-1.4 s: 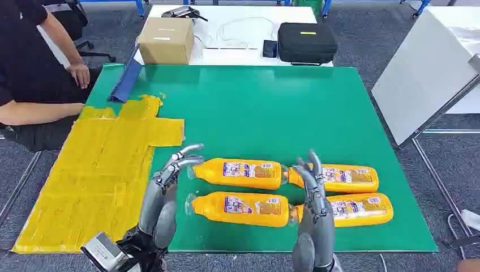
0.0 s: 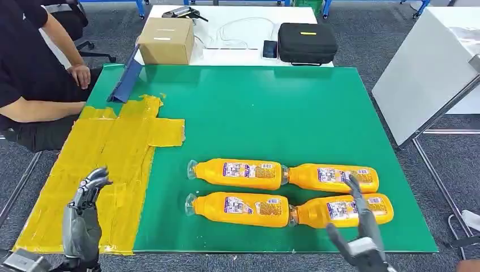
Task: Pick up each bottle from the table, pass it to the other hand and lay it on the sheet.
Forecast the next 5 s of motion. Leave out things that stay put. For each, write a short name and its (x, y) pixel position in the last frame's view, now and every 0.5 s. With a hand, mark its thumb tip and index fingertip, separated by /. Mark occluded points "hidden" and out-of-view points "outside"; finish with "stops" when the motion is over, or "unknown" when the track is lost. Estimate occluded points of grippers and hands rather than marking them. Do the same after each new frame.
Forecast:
orange detergent bottle: (240, 209) (241, 209) (243, 210) (244, 211) (246, 212) (246, 212) (246, 212) (247, 211) (246, 211) (229, 204) (206, 192)
left robot hand: (95, 206)/(107, 168) (99, 204)/(110, 163) (103, 202)/(114, 157) (104, 201)/(116, 154) (95, 209)/(109, 162) (93, 210)/(108, 163) (89, 208)/(105, 162) (85, 207)/(102, 161) (80, 205)/(98, 161) (73, 213)/(94, 167) (100, 219)/(105, 176)
right robot hand: (330, 227)/(347, 179) (303, 232)/(309, 187) (276, 238)/(271, 194) (257, 242)/(245, 200) (269, 245)/(261, 198) (270, 242)/(263, 200) (269, 237)/(266, 199) (269, 232)/(269, 198) (270, 229)/(271, 198) (259, 234)/(255, 193) (233, 229)/(240, 181)

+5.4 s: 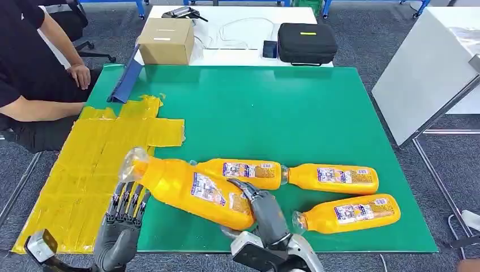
orange detergent bottle: (193, 191) (162, 195) (150, 202) (138, 209) (126, 216) (129, 192) (114, 204) (121, 197) (128, 190) (129, 187) (121, 187)
left robot hand: (128, 231)/(122, 182) (144, 238)/(124, 200) (149, 238)/(125, 196) (154, 237)/(127, 192) (158, 237)/(129, 189) (149, 204)/(133, 164) (129, 216)/(126, 183) (134, 212)/(133, 171) (145, 209)/(143, 162) (153, 195)/(149, 148) (143, 177)/(147, 132)
right robot hand: (223, 228)/(228, 180) (197, 232)/(199, 183) (190, 237)/(188, 188) (183, 242)/(177, 193) (176, 246)/(165, 198) (210, 222)/(205, 167) (220, 204)/(220, 152) (222, 177)/(225, 141) (227, 160)/(232, 131) (242, 178)/(241, 141) (252, 189)/(247, 159)
human hand on the left: (85, 104)/(91, 109) (85, 104)/(91, 109) (85, 104)/(91, 109) (85, 104)/(91, 109) (85, 104)/(91, 109) (85, 104)/(91, 109) (85, 104)/(91, 109) (87, 103)/(93, 108) (88, 95)/(94, 100) (99, 115)/(103, 122) (109, 163)/(109, 177)

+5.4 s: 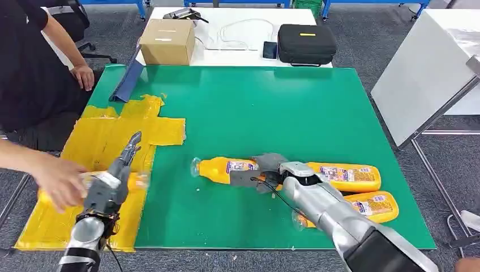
orange detergent bottle: (91, 188) (14, 163) (76, 49) (163, 35) (165, 37) stops
orange detergent bottle: (240, 172) (202, 154) (167, 166) (150, 184) (147, 190) (145, 196) (125, 198) stops
left robot hand: (126, 174)/(139, 133) (98, 184)/(120, 142) (126, 199)/(127, 145) (150, 206)/(138, 147) (153, 210)/(137, 159) (156, 215)/(136, 171) (152, 208)/(146, 171) (152, 211)/(149, 172) (142, 211)/(137, 170) (112, 204)/(107, 162) (69, 201)/(63, 156)
right robot hand: (253, 186)/(250, 159) (218, 190)/(224, 151) (188, 206)/(193, 161) (169, 225)/(175, 180) (166, 224)/(171, 183) (163, 223)/(167, 187) (200, 202)/(203, 149) (233, 201)/(236, 144) (269, 215)/(274, 161) (315, 249)/(321, 197) (362, 246)/(381, 203)
human hand on the left: (85, 170)/(87, 195) outside (79, 64)/(102, 68) (147, 42)/(161, 32) (100, 44)/(117, 35) (54, 45)/(73, 38) (84, 83)/(90, 88) (90, 92)/(93, 99) (85, 95)/(89, 102) (72, 97)/(78, 107) (91, 165)/(103, 181)

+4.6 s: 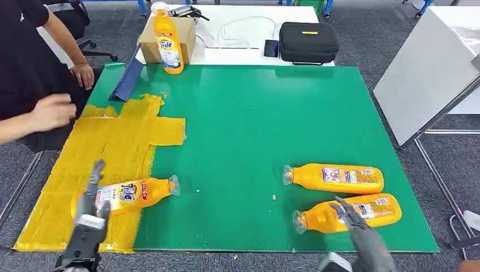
orange detergent bottle: (124, 196) (125, 198) (2, 206) (55, 156) (108, 105) (161, 55) (160, 56) (159, 58) (159, 58) (160, 56) (162, 54)
orange detergent bottle: (349, 213) (349, 213) (349, 213) (347, 213) (345, 213) (343, 213) (342, 216) (341, 218) (342, 220) (337, 228) (331, 238)
left robot hand: (107, 203)/(101, 161) (60, 201)/(53, 155) (55, 192)/(50, 148) (59, 188)/(56, 144) (62, 183)/(62, 140) (66, 179)/(68, 135) (69, 177)/(72, 135) (73, 176)/(76, 134) (90, 176)/(79, 136) (101, 182)/(75, 142) (109, 189)/(69, 148)
right robot hand: (324, 255)/(331, 204) (371, 244)/(393, 202) (379, 228)/(407, 197) (378, 226)/(394, 197) (376, 225)/(381, 197) (375, 223)/(368, 198) (362, 229)/(362, 197) (349, 235)/(356, 197) (347, 234)/(356, 197) (366, 240)/(371, 192) (389, 248)/(389, 185)
human hand on the left: (69, 97)/(76, 107) (96, 183)/(110, 199) outside outside outside (160, 65)/(177, 59) (126, 80)/(137, 80) (92, 95)/(97, 100) (83, 102)/(87, 107) (84, 101)/(88, 107) (86, 98)/(90, 104)
human hand on the right: (80, 85)/(86, 89) (79, 84)/(85, 89) (79, 85)/(85, 89) (78, 84)/(85, 88) (77, 82)/(84, 87) (77, 81)/(84, 86) (74, 85)/(81, 91) (72, 89)/(79, 95) (71, 90)/(77, 95) (73, 88)/(79, 93) (76, 86)/(82, 90)

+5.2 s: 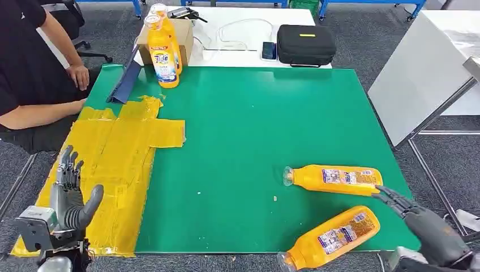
orange detergent bottle: (331, 238) (331, 238) (331, 238) (329, 238) (315, 214) (309, 201) (308, 199) (279, 172) (239, 157) (192, 181) (164, 202)
orange detergent bottle: (335, 180) (335, 180) (335, 180) (335, 180) (330, 173) (328, 171) (328, 173) (331, 176) stops
left robot hand: (100, 186)/(71, 147) (75, 183)/(73, 140) (67, 178)/(79, 134) (71, 173)/(85, 131) (75, 169)/(90, 129) (76, 169)/(92, 130) (77, 170)/(94, 131) (110, 182)/(117, 138) (156, 191)/(146, 139) (168, 199)/(148, 142) (164, 204)/(141, 157)
right robot hand: (379, 254)/(373, 195) (372, 256)/(352, 207) (358, 252)/(343, 207) (348, 246)/(341, 205) (327, 229)/(322, 193) (317, 220)/(313, 187) (315, 218)/(313, 186) (278, 205)/(293, 168) (240, 196)/(260, 156) (205, 217)/(212, 172) (186, 235)/(182, 187)

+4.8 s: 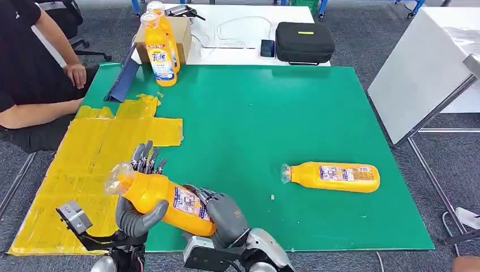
orange detergent bottle: (165, 201) (163, 203) (165, 206) (150, 206) (134, 205) (123, 206) (126, 204) (127, 197) (100, 198) (31, 195) (11, 147)
left robot hand: (164, 203)/(142, 144) (164, 205)/(139, 171) (167, 210)/(139, 175) (164, 210)/(144, 177) (161, 210)/(149, 179) (160, 213)/(155, 183) (165, 220)/(161, 185) (147, 212)/(143, 169) (114, 199)/(116, 156) (106, 197)/(110, 154) (96, 196)/(104, 150)
right robot hand: (185, 234)/(184, 186) (186, 237)/(181, 189) (187, 240)/(183, 192) (223, 228)/(226, 179) (259, 216)/(269, 166) (290, 205)/(304, 154) (303, 201)/(310, 154) (317, 205)/(323, 164) (330, 208)/(344, 171) (343, 197)/(363, 166) (349, 190)/(372, 164)
human hand on the left: (84, 98)/(89, 104) (84, 98)/(89, 104) (84, 98)/(89, 104) (84, 98)/(89, 105) (84, 99)/(89, 105) (84, 99)/(89, 105) (82, 88)/(88, 95) (89, 108)/(92, 119) (103, 161)/(100, 178) outside outside

